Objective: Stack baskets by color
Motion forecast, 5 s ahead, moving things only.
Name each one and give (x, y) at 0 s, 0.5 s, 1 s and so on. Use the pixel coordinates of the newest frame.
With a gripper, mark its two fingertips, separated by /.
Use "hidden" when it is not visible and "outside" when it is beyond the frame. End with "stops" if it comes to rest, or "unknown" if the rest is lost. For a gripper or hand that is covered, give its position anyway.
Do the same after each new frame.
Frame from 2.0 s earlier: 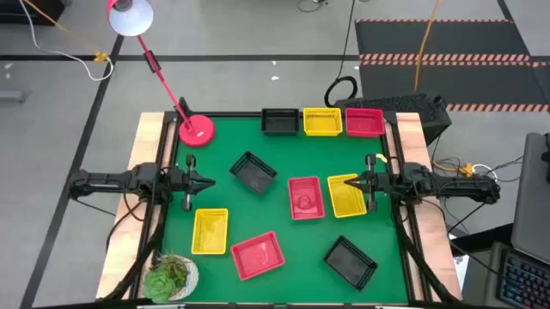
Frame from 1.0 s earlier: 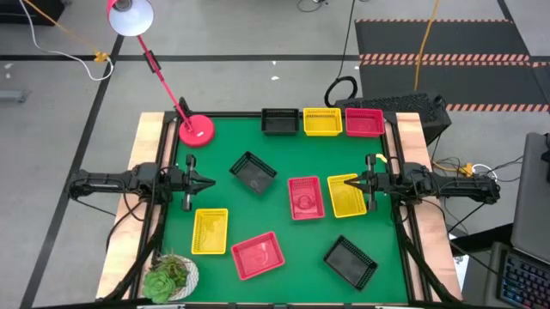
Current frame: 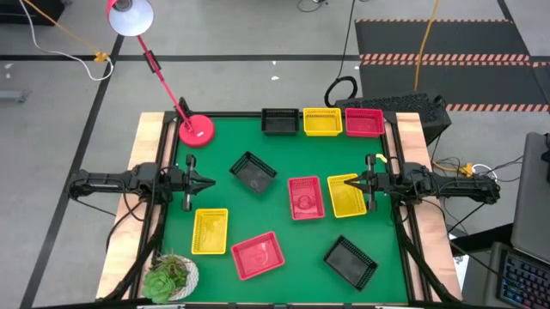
robot's left gripper: (215, 183)/(215, 185) (215, 183)/(215, 185) (215, 183)/(215, 185) (215, 183)/(215, 185) (215, 183)/(215, 185) (215, 183)/(215, 185) (215, 183)/(215, 185) (215, 183)/(215, 184) (207, 169)/(207, 170) (220, 154)/(220, 156) (239, 169)/(239, 170)
robot's right gripper: (343, 184)/(343, 184) (343, 184)/(343, 184) (343, 184)/(343, 184) (344, 184)/(344, 184) (352, 177)/(352, 177) (365, 164)/(365, 164) (369, 152)/(369, 152) (364, 154)/(364, 154) (354, 156)/(354, 156) (341, 163)/(341, 163) (341, 162)/(341, 162)

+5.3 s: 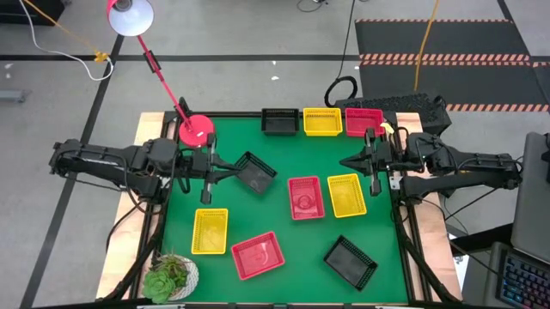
robot's right gripper: (340, 162)/(340, 162) (333, 163)/(333, 163) (320, 167)/(320, 167) (319, 172)/(319, 172) (316, 185)/(316, 185) (316, 201)/(316, 201) (322, 206)/(318, 201) (321, 202)/(315, 200) (321, 199)/(316, 197) (318, 199)/(317, 198) (311, 197)/(311, 197)

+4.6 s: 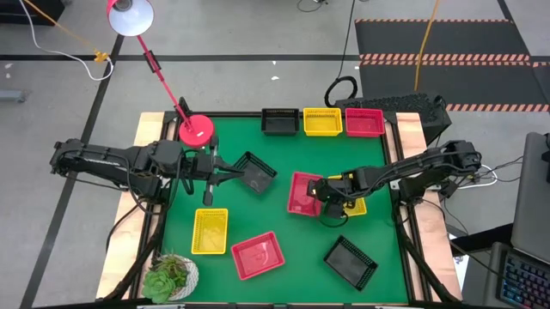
pink plastic basket: (305, 194) (300, 188) (301, 170) (316, 148) (336, 128) (357, 113) (368, 104) (371, 104) (368, 109) stops
robot's right gripper: (317, 199)/(316, 199) (310, 195)/(310, 195) (309, 182)/(309, 182) (321, 163)/(321, 162) (339, 144)/(339, 144) (359, 128)/(359, 128) (369, 117)/(369, 117) (364, 116)/(364, 116) (366, 119)/(367, 119) (363, 123)/(363, 123) (364, 124)/(364, 124)

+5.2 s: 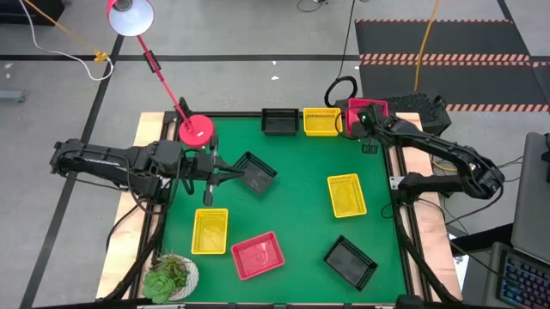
robot's left gripper: (244, 172)/(244, 174) (244, 172)/(244, 174) (244, 172)/(244, 174) (244, 172)/(244, 174) (244, 172)/(244, 174) (244, 172)/(244, 174) (244, 172)/(244, 174) (244, 172)/(244, 174) (231, 189)/(231, 191) (218, 212)/(217, 213) (226, 199)/(224, 203)
robot's right gripper: (365, 124)/(365, 124) (364, 126)/(364, 125) (363, 127)/(363, 127) (363, 128)/(364, 125) (364, 127)/(366, 120) (355, 130)/(357, 123) (335, 143)/(337, 134) (324, 173)/(325, 164) (326, 192)/(326, 182) stops

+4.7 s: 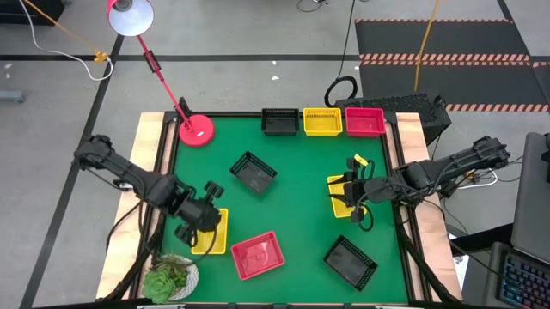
black plastic basket: (253, 173) (253, 173) (253, 173) (253, 173) (253, 173) (253, 173) (253, 173) (253, 173) (253, 173) (253, 171) (261, 161)
robot's left gripper: (215, 217)/(214, 218) (236, 188)/(232, 195) (247, 180)/(242, 188) (248, 182)/(245, 187) (248, 183)/(246, 188) (248, 184)/(246, 187) (250, 181)/(248, 186) (247, 184)/(245, 188) (251, 183)/(249, 188) (249, 185)/(249, 185) (260, 177)/(260, 177)

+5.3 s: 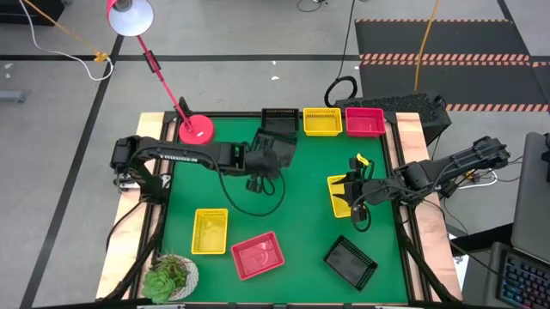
black plastic basket: (273, 148) (277, 113) (279, 94) (283, 92) (288, 100) (287, 100) (286, 100) (283, 103) (282, 108) (281, 110) (282, 113)
robot's left gripper: (273, 160)/(273, 161) (278, 130)/(278, 130) (280, 111)/(280, 111) (288, 104)/(288, 104) (291, 112)/(291, 112) (291, 114)/(291, 115) (290, 113)/(290, 114) (288, 116)/(288, 116) (287, 120)/(287, 121) (285, 122)/(286, 123) (286, 125)/(286, 126)

